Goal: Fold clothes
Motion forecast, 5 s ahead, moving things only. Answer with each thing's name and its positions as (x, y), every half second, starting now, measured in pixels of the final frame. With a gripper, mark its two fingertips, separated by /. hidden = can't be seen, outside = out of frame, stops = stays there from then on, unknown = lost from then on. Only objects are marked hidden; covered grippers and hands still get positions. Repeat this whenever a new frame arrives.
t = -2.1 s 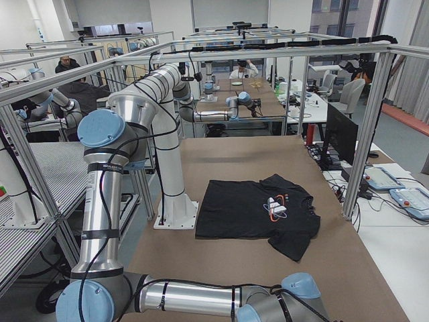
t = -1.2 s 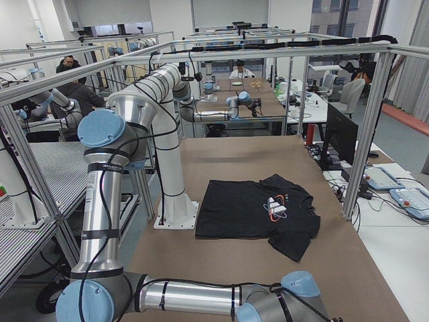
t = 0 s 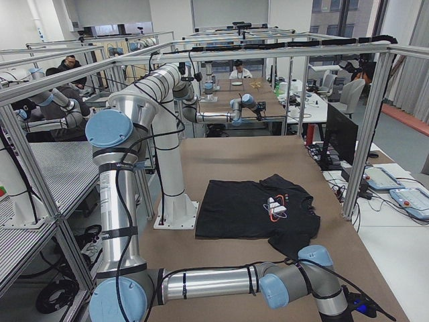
left gripper: (260, 124)/(263, 123) (276, 139)/(279, 138) (287, 148)/(290, 147) (294, 152)/(297, 151) (296, 153)/(299, 153) (298, 155)/(301, 154) stops
right gripper: outside outside outside (334, 283)/(341, 281) (324, 274)/(330, 273) (314, 265)/(320, 264) (306, 266)/(311, 264) (300, 269)/(305, 267) (298, 266)/(303, 264) (297, 261)/(301, 259) (298, 255)/(301, 254)

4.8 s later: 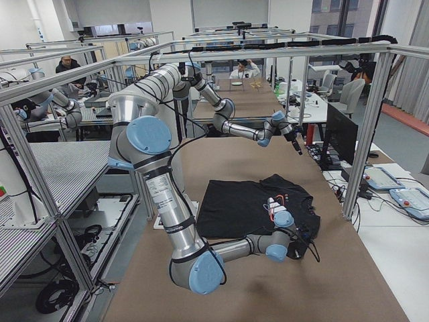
right gripper: (296, 258)/(300, 257) (300, 252)/(302, 250) (303, 245)/(305, 244) (306, 238)/(308, 237) (294, 220)/(296, 219) (292, 214)/(294, 213) (287, 210)/(290, 208) (294, 212)/(298, 210) (306, 216)/(310, 214) (305, 221)/(309, 219) (302, 227)/(306, 225)

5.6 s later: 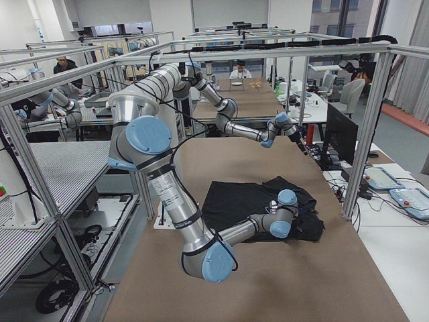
left gripper: (305, 155)/(308, 154) (305, 155)/(308, 154) (305, 155)/(308, 154) (306, 155)/(308, 154) (306, 154)/(309, 154) (305, 155)/(308, 154) (301, 158)/(304, 157) (288, 167)/(290, 166) (280, 173)/(283, 172) (276, 179)/(278, 177) (277, 179)/(279, 178)
right gripper: (298, 233)/(302, 231) (297, 232)/(300, 231) (295, 230)/(297, 230) (284, 224)/(286, 224) (275, 219)/(277, 219) (273, 220)/(277, 218) (277, 220)/(281, 218) (295, 218)/(299, 216) (299, 218)/(304, 216) stops

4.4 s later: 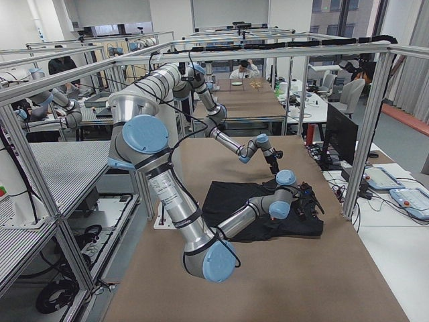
left gripper: (276, 178)/(278, 176) (277, 179)/(279, 178) (278, 180)/(280, 179) (280, 182)/(282, 182) (284, 187)/(286, 186) (288, 191)/(289, 190) (289, 192)/(290, 192) (288, 190)/(290, 190) (288, 189)/(289, 188) (288, 192)/(289, 191) (291, 195)/(293, 193)

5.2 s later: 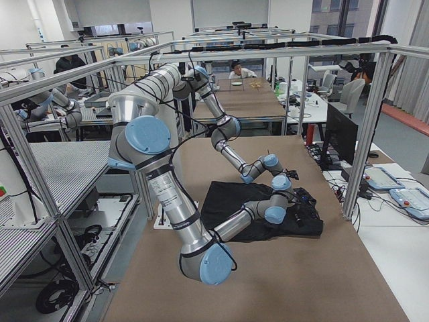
left gripper: (294, 197)/(296, 195) (298, 192)/(301, 190) (300, 187)/(303, 185) (294, 181)/(297, 179) (277, 173)/(280, 171) (260, 164)/(263, 164) (249, 168)/(253, 166) (245, 168)/(249, 167) stops
right gripper: (299, 227)/(304, 225) (298, 226)/(303, 224) (296, 224)/(300, 222) (288, 221)/(293, 219) (271, 226)/(275, 224) (254, 230)/(258, 228) (231, 239)/(236, 237) (214, 240)/(218, 238) (200, 239)/(204, 237) stops

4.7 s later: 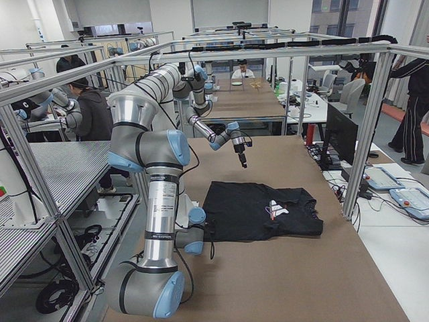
left gripper: (243, 168)/(247, 167) (242, 168)/(245, 167) (241, 168)/(244, 167) (232, 173)/(234, 172) (221, 179)/(224, 177) (218, 181)/(221, 180) (216, 182)/(218, 181) (214, 182)/(217, 181) stops

